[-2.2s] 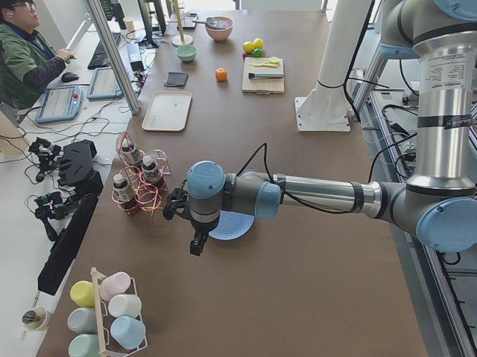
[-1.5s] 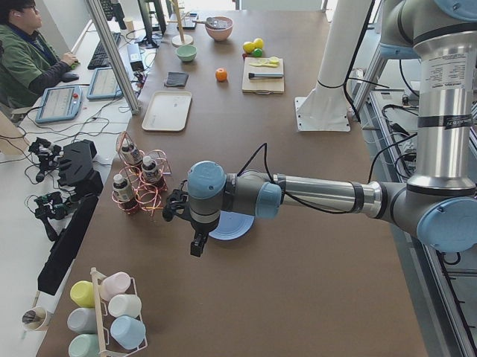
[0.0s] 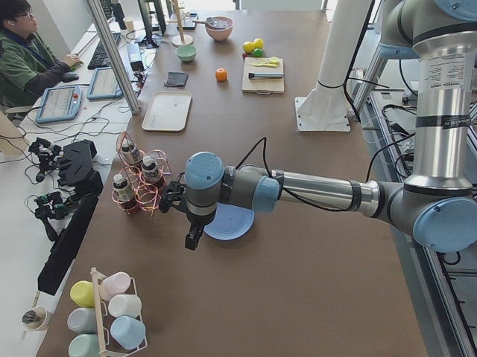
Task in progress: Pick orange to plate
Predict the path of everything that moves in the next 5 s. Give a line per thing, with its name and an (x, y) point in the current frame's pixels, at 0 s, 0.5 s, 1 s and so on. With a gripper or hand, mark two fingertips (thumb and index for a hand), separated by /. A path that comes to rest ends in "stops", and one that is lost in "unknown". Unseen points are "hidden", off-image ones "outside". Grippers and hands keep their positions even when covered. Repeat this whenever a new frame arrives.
robot's left gripper: (194, 245)/(205, 220) (194, 245)/(205, 219) (194, 244)/(205, 219) (194, 242)/(205, 217) (194, 243)/(206, 218) (193, 240)/(204, 216) (190, 238)/(203, 214) (189, 242)/(201, 217) (190, 234)/(201, 210) (198, 228)/(207, 207) (202, 233)/(210, 213)
robot's right gripper: (235, 5)/outside (234, 4)/outside (234, 5)/outside (234, 5)/outside (234, 5)/outside (234, 5)/outside (234, 5)/outside (233, 5)/outside (230, 7)/(231, 2) (226, 10)/(227, 5) (223, 15)/(224, 10)

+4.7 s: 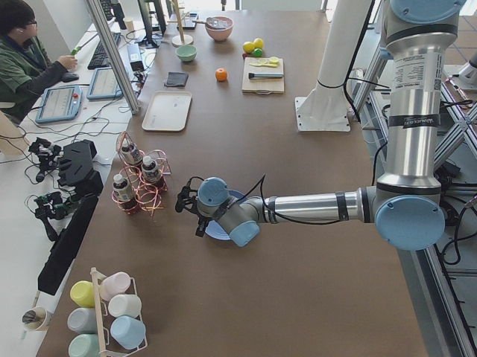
blue plate: (227, 218) (227, 217) (227, 216) (227, 215) (230, 205) (228, 196) (225, 178) (221, 157) (223, 137) (227, 118) (231, 104)
robot's left gripper: (201, 230)/(209, 209) (204, 236)/(212, 215) (210, 240)/(217, 219) (215, 242)/(222, 223) (221, 235)/(224, 226) (221, 226)/(222, 223) (218, 208)/(218, 207) (215, 185)/(215, 184) (218, 152)/(218, 151) (224, 124)/(224, 124) (238, 121)/(238, 120)
robot's right gripper: (224, 13)/(226, 7) (222, 17)/(223, 12) (220, 18)/(222, 13) (220, 20)/(221, 15) (220, 22)/(222, 17) (220, 22)/(222, 17) (218, 23)/(220, 18) (217, 32)/(219, 26) (219, 42)/(220, 36) (220, 50)/(221, 42) (222, 55)/(223, 47)

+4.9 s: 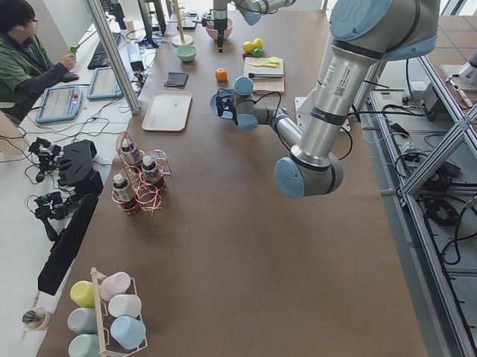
orange: (221, 74) (221, 74) (221, 74) (221, 74) (221, 74) (221, 74) (221, 74) (223, 78) (225, 83) (227, 87) (231, 95)
robot's left gripper: (234, 121)/(234, 120) (244, 120)/(244, 120) (237, 123)/(236, 116) (230, 125)/(227, 109) (229, 126)/(226, 110) (229, 126)/(226, 110) (228, 127)/(226, 111) (227, 127)/(225, 111) (215, 129)/(216, 114) (194, 129)/(197, 113) (195, 142)/(201, 126)
robot's right gripper: (221, 54)/(222, 46) (223, 56)/(224, 48) (224, 58)/(225, 50) (223, 67)/(223, 58) (223, 78)/(224, 70) (223, 81)/(224, 72) (221, 82)/(222, 73) (219, 81)/(220, 74) (215, 78)/(216, 71) (222, 91)/(224, 84) (235, 105)/(236, 98)

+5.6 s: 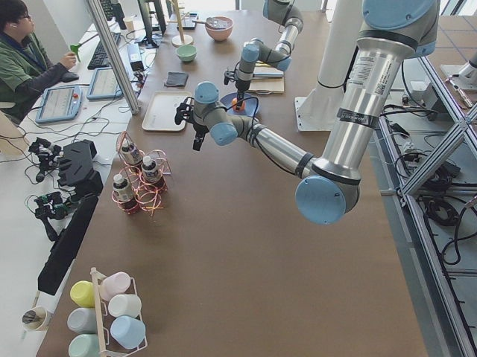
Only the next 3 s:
person's right hand: (72, 52)/(76, 55) (72, 52)/(77, 55) (72, 53)/(77, 56) (73, 54)/(78, 57) (73, 55)/(79, 58) (76, 55)/(82, 58) (79, 53)/(86, 57)
robot's left gripper: (198, 150)/(204, 133) (191, 152)/(199, 135) (182, 162)/(193, 145) (177, 206)/(191, 185) (192, 230)/(203, 207) (198, 248)/(207, 223) (206, 262)/(214, 236)
robot's right gripper: (237, 111)/(238, 103) (232, 107)/(234, 98) (225, 73)/(228, 65) (220, 37)/(221, 29) (223, 12)/(222, 6) (231, 3)/outside (234, 4)/outside

